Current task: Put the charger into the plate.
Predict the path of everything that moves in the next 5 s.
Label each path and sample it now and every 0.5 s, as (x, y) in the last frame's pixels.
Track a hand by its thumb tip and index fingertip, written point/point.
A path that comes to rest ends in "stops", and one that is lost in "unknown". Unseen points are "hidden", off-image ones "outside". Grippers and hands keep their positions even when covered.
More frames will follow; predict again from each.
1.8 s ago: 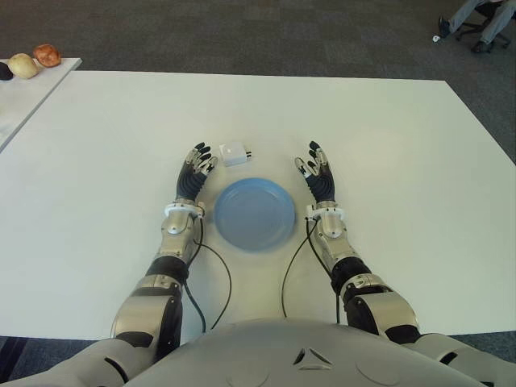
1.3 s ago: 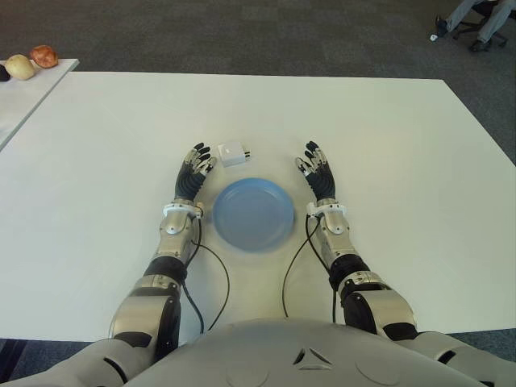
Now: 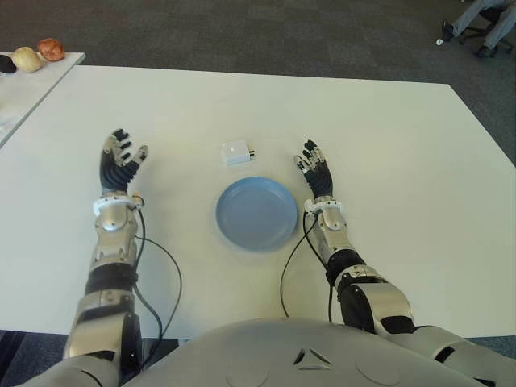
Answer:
left robot hand: (145, 147)/(121, 131) (136, 114)/(106, 85) (145, 110)/(122, 69) (172, 143)/(178, 98) (185, 160)/(203, 122) (194, 167)/(216, 134) (201, 168)/(222, 135) (205, 168)/(226, 135) (209, 167)/(229, 135) (214, 167)/(233, 136) (217, 167)/(236, 143)

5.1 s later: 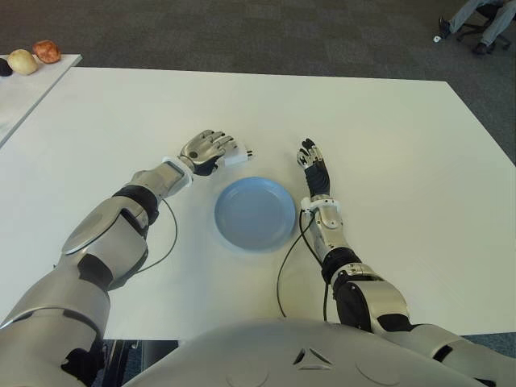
white charger: (235, 153) (231, 154) (224, 154) (206, 167) (187, 182) (177, 194) (174, 198) stops
left robot hand: (218, 167)/(236, 145) (213, 167)/(233, 147) (204, 168)/(225, 149) (183, 184)/(208, 160) (163, 203)/(190, 173) (154, 218)/(181, 186) (150, 225)/(178, 191) (162, 216)/(180, 180) (178, 203)/(184, 165) (188, 198)/(187, 160) (192, 202)/(189, 168)

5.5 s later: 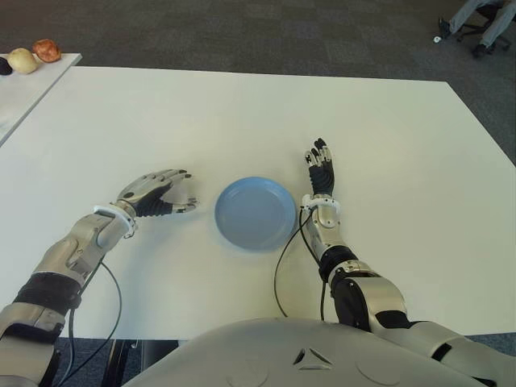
white charger: (174, 198) (174, 198) (174, 195) (174, 195) (173, 194) (173, 190) (173, 189) (172, 191) (180, 165) (190, 132) (212, 135)
left robot hand: (195, 206)/(191, 176) (192, 214)/(188, 177) (192, 211)/(189, 174) (191, 211)/(189, 175) (189, 212)/(186, 176) (189, 206)/(179, 174) (188, 203)/(175, 173) (186, 205)/(174, 175) (195, 182)/(181, 148) (208, 152)/(189, 114) (230, 155)/(212, 118)

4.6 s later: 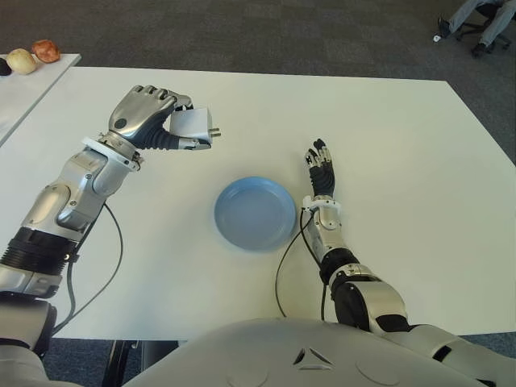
white charger: (192, 126) (217, 138) (233, 149) (245, 161) (247, 171) (245, 180) (242, 189) (243, 199) (239, 212) stops
left robot hand: (210, 146)/(191, 107) (235, 157)/(217, 120) (250, 167)/(233, 132) (260, 178)/(245, 144) (262, 187)/(251, 151) (259, 196)/(254, 155) (255, 204)/(256, 158) (252, 202)/(256, 156) (250, 199)/(253, 155) (248, 198)/(251, 154) (244, 187)/(246, 138)
right robot hand: (308, 153)/(319, 139) (305, 153)/(315, 138) (302, 154)/(311, 138) (301, 155)/(309, 138) stops

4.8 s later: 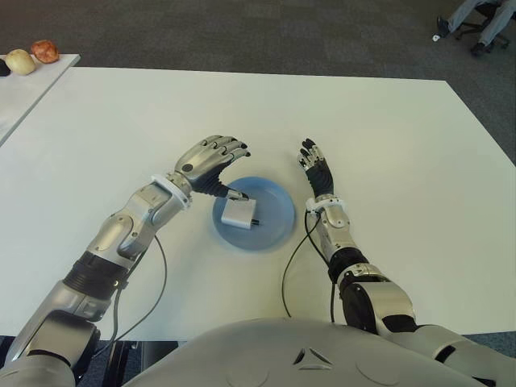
left robot hand: (248, 198)/(250, 154) (239, 170)/(239, 114) (198, 143)/(186, 103) (167, 128)/(146, 103) (176, 156)/(159, 136) (187, 168)/(171, 148) (194, 169)/(178, 148) (197, 169)/(181, 148) (202, 169)/(186, 148) (208, 169)/(192, 148) (212, 169)/(196, 148)

